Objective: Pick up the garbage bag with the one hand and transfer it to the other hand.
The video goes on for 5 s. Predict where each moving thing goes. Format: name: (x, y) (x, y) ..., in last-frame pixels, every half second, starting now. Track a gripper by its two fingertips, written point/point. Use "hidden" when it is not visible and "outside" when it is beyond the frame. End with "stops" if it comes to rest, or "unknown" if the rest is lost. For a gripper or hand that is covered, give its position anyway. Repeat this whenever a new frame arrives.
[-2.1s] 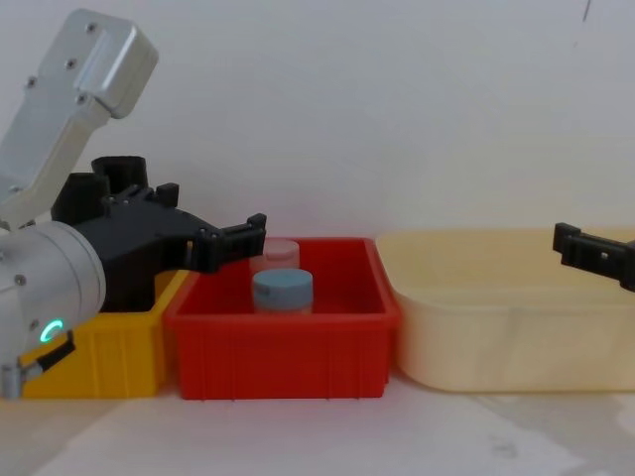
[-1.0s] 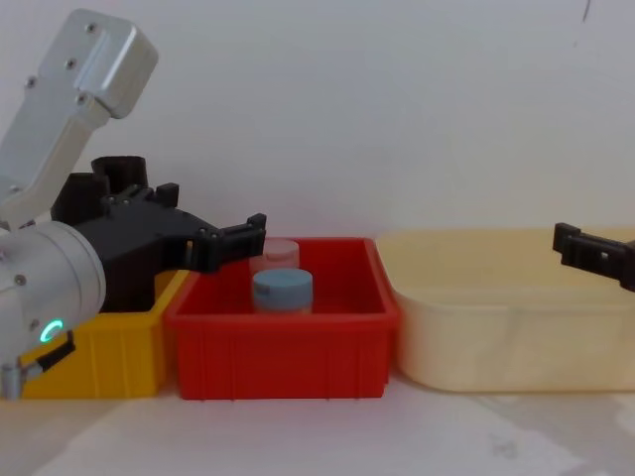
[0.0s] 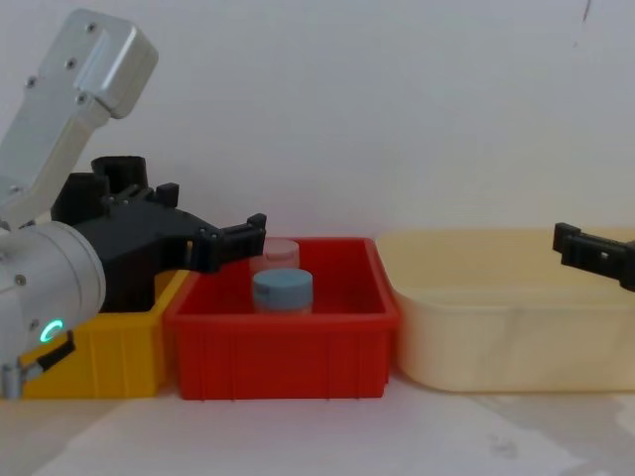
left gripper: (259, 234)/(170, 197) (254, 219)/(167, 183) (185, 214)/(124, 189) (115, 209)/(82, 194) (64, 207)/(51, 199) (86, 216)/(68, 205) (115, 213)/(90, 202) (134, 206)/(105, 198) (142, 201)/(111, 194) stops
right gripper: (560, 241)/(633, 226) (537, 227)/(626, 212) (474, 202)/(528, 192) (411, 177)/(430, 171) (359, 156)/(349, 153) (346, 147)/(335, 145) (343, 144)/(332, 142) (333, 155)/(321, 153) (314, 175)/(300, 175) (285, 205)/(275, 204) (263, 235)/(260, 232)

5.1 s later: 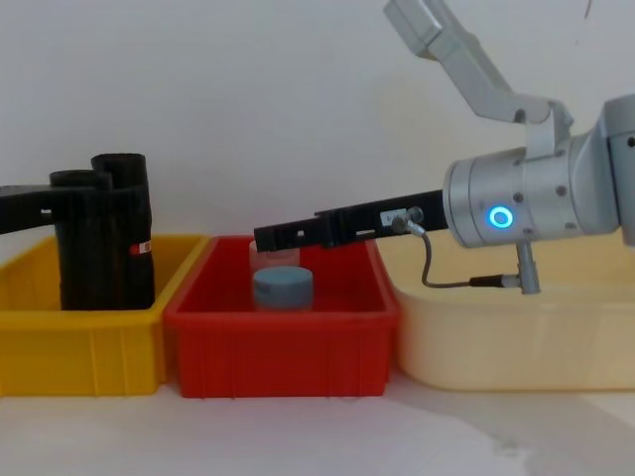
black garbage bag roll: (89, 266) (89, 266) (89, 266) (89, 266) (89, 266) (89, 266) (89, 266) (89, 265) (86, 231) (106, 140) (187, 70)
toothpick jar with blue lid: (283, 319) (283, 319) (283, 319) (283, 319) (283, 319) (282, 319) (282, 319) (282, 319) (289, 292) (338, 199) (459, 116)
left gripper: (144, 199)/(113, 193) (144, 199)/(113, 193) (144, 199)/(113, 193) (144, 199)/(113, 193) (143, 199)/(113, 193) (141, 199)/(114, 193) (136, 199)/(117, 194) (129, 197)/(119, 193) (122, 160)/(113, 159) (134, 65)/(125, 67) (204, 0)/(194, 0)
right gripper: (259, 241)/(257, 238) (255, 255)/(256, 250) (252, 269)/(255, 261) (252, 283)/(255, 273) (252, 291)/(255, 280) (255, 291)/(256, 282) (257, 291)/(257, 283) (257, 290)/(257, 283) (264, 259)/(264, 254) (316, 163)/(314, 161) (442, 79)/(437, 80)

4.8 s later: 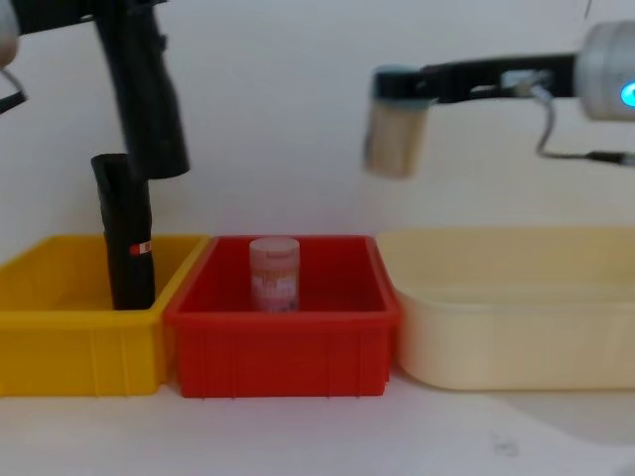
black garbage bag roll: (141, 75) (255, 61) (380, 75) (477, 76) (503, 76) (508, 76) (512, 76) stops
toothpick jar with blue lid: (398, 122) (551, 106) (619, 144) (615, 295) (601, 294) stops
left gripper: (163, 0)/(154, 0) (266, 0)/(255, 0) (408, 0)/(395, 0) (510, 0)/(496, 0) (536, 0)/(522, 0) (541, 0)/(526, 0) (546, 0)/(531, 0) stops
right gripper: (378, 86)/(375, 86) (538, 68)/(531, 69) (610, 107)/(601, 107) (633, 129)/(616, 130) (633, 124)/(610, 125) (601, 112)/(575, 115) (566, 100)/(539, 106) (523, 90)/(499, 97) (490, 84)/(473, 92) (480, 83)/(466, 90) (479, 84)/(470, 89)

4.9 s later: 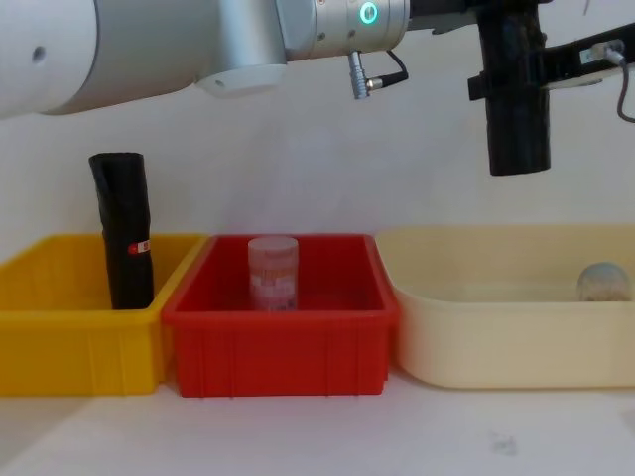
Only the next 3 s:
black garbage bag roll: (514, 76) (513, 76) (514, 75) (565, 94) (615, 148) (633, 262) (633, 281)
toothpick jar with blue lid: (604, 294) (604, 294) (604, 294) (604, 294) (610, 294) (618, 294) (619, 295)
left gripper: (549, 0)/(534, 0) (549, 0)/(534, 0) (560, 0)/(519, 0) (562, 0)/(515, 0) stops
right gripper: (479, 84)/(470, 89) (478, 84)/(469, 88) (479, 83)/(471, 87) (532, 101)/(523, 105) (580, 119)/(565, 124) (593, 129)/(571, 136) (597, 134)/(575, 141)

